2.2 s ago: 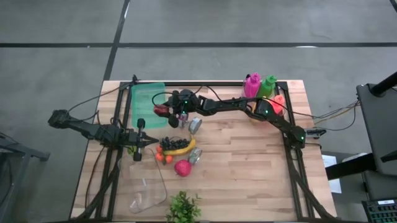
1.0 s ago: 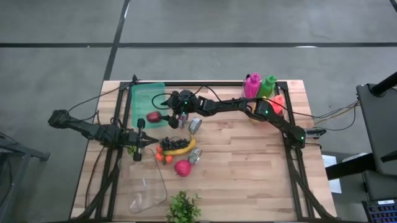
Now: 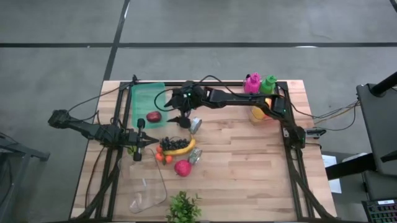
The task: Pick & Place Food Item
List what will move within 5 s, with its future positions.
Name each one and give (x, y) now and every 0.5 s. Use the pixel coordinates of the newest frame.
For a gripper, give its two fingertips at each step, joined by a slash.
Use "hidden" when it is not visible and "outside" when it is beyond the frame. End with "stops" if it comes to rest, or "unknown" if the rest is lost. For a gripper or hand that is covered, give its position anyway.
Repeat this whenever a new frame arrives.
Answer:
robot's right gripper: (167, 121)/(165, 107) (171, 137)/(168, 123) (171, 147)/(171, 132) (172, 151)/(172, 137) (172, 152)/(172, 138) (172, 155)/(172, 141) (172, 148)/(173, 134) (169, 144)/(170, 130) (172, 144)/(174, 131) (173, 144)/(174, 134) (173, 142)/(174, 136)

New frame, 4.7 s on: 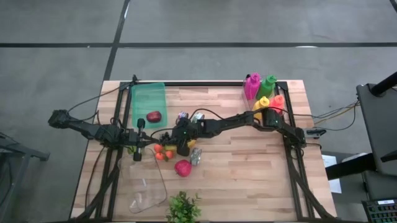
bunch of black grapes: (174, 139) (174, 139) (173, 139) (173, 137) (173, 127) (165, 111) (159, 101) (157, 102) (159, 106) (158, 110) (158, 110)
robot's right gripper: (173, 143)/(174, 135) (173, 142)/(174, 137) (170, 141)/(171, 136) (169, 139)/(169, 134) (170, 129)/(170, 123) (163, 112)/(164, 107) (159, 101)/(160, 95) (155, 101)/(157, 95) (155, 106)/(156, 101) stops

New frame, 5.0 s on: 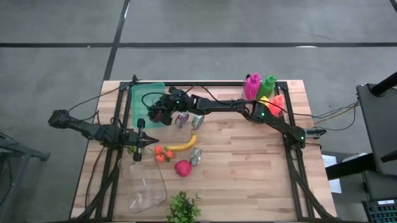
robot's right gripper: (156, 107)/(157, 102) (155, 108)/(156, 101) (155, 109)/(158, 98) (160, 105)/(164, 93) (160, 114)/(163, 102) (160, 115)/(163, 104) (159, 113)/(163, 101) (159, 108)/(162, 97) (162, 111)/(165, 100) (159, 113)/(162, 102) (154, 113)/(157, 102)

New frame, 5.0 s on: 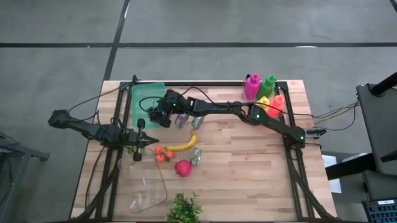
robot's right gripper: (154, 113)/(157, 102) (151, 112)/(154, 100) (153, 112)/(154, 105) (148, 110)/(149, 108) (146, 116)/(145, 114) (147, 114)/(147, 112) (148, 110)/(148, 108) (149, 109)/(150, 106) (149, 109)/(152, 102) (149, 106)/(152, 97) (149, 104)/(151, 94)

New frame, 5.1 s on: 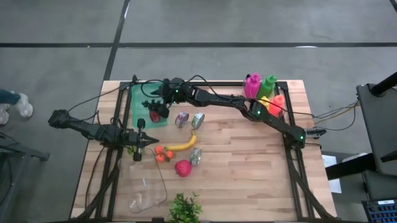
robot's right gripper: (149, 104)/(151, 94) (160, 111)/(160, 101) (166, 120)/(163, 111) (166, 122)/(164, 110) (167, 121)/(168, 108) (185, 118)/(187, 105) (214, 114)/(219, 103) (229, 114)/(233, 102) stops

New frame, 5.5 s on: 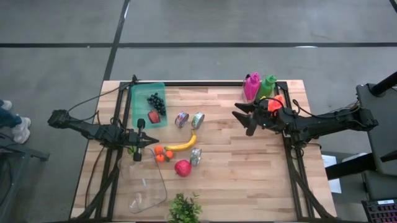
robot's left gripper: (159, 141)/(159, 141) (159, 141)/(159, 141) (159, 141)/(159, 141) (163, 140)/(163, 140) (168, 133)/(168, 133) (169, 134)/(169, 134) (169, 135)/(169, 135) (169, 138)/(169, 138) (161, 145)/(161, 145) (161, 143)/(166, 146) (163, 142)/(168, 149)

